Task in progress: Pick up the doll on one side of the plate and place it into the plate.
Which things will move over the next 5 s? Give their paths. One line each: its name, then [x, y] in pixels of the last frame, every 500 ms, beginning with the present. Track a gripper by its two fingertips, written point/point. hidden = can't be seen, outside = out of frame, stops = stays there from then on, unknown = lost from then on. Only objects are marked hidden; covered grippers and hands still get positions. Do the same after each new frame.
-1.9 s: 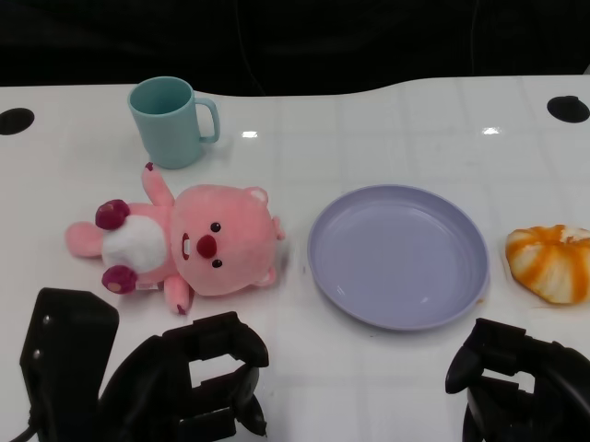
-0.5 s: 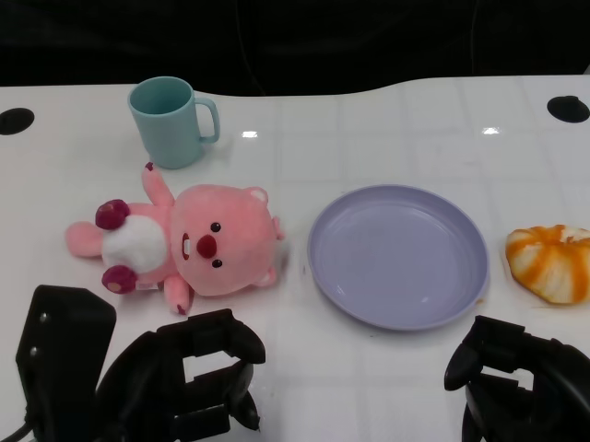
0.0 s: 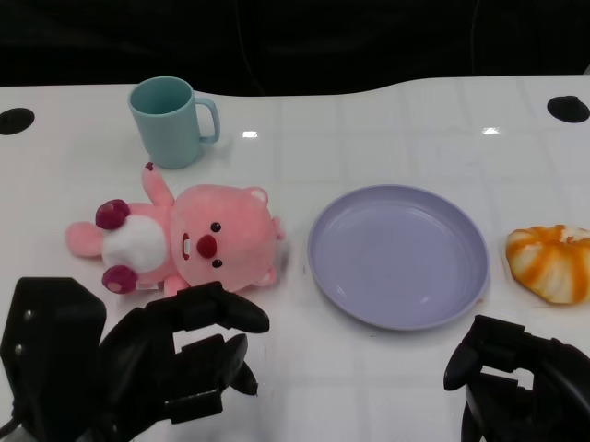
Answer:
left gripper: [244, 335]/[268, 326] [246, 331]/[265, 279] [221, 312]/[232, 237] [195, 292]/[199, 195] [175, 276]/[172, 165] [172, 276]/[173, 177] [169, 276]/[173, 189] [166, 273]/[170, 200] [166, 274]/[170, 206] [166, 274]/[172, 203] [173, 268]/[180, 191]
right gripper: [468, 382]/[447, 389] [466, 382]/[445, 389] [467, 382]/[446, 389] [468, 383]/[447, 389] [468, 384]/[447, 389] [469, 388]/[447, 393] [469, 392]/[447, 396] [469, 394]/[447, 398] stops

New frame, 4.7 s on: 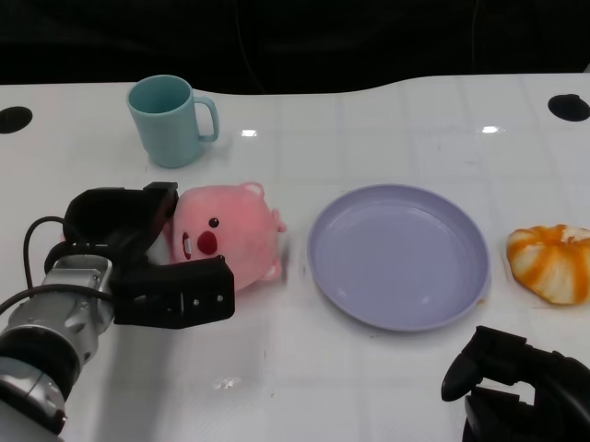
pink plush doll: [187, 240] [198, 229] [221, 215] [289, 196] [351, 197] [385, 217] [394, 229] [397, 234] [393, 241] stops
left gripper: [166, 274]/[173, 201] [177, 264]/[185, 184] [200, 253]/[208, 167] [269, 233]/[277, 148] [331, 232]/[341, 148] [364, 248]/[373, 167] [372, 255]/[383, 168] [369, 251]/[385, 150] [357, 241]/[374, 129] [343, 254]/[360, 143] [341, 276]/[353, 197]

